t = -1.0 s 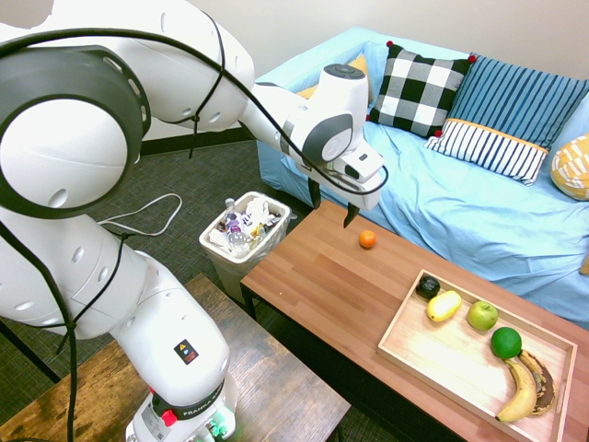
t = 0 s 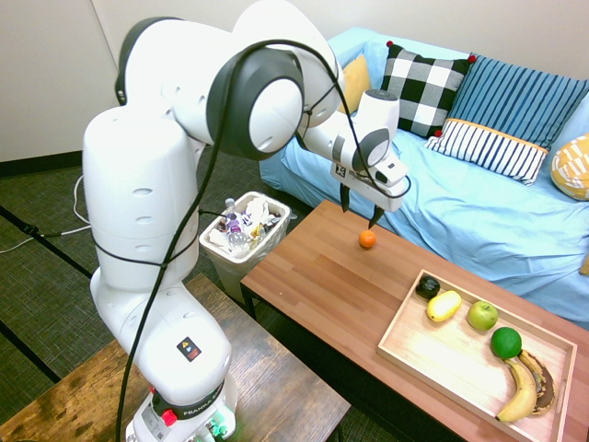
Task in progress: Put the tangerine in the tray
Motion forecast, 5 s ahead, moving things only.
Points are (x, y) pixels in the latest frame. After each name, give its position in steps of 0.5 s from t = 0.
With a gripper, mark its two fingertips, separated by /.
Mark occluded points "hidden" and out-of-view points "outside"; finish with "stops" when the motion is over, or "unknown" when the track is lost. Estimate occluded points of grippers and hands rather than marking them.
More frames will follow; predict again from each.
orange tangerine: (367, 239) (367, 239) (367, 239) (367, 239) (367, 239) (370, 238) (408, 238) (457, 259) (481, 311) (460, 337) (448, 352)
gripper: (371, 225)/(348, 210) (377, 236)/(356, 222) (376, 240)/(356, 226) (377, 243)/(359, 230) (380, 245)/(362, 232) (376, 244)/(365, 236) (400, 229)/(389, 223) (468, 258)/(455, 248) (488, 324)/(474, 311) (457, 355)/(446, 341) (452, 359)/(440, 346)

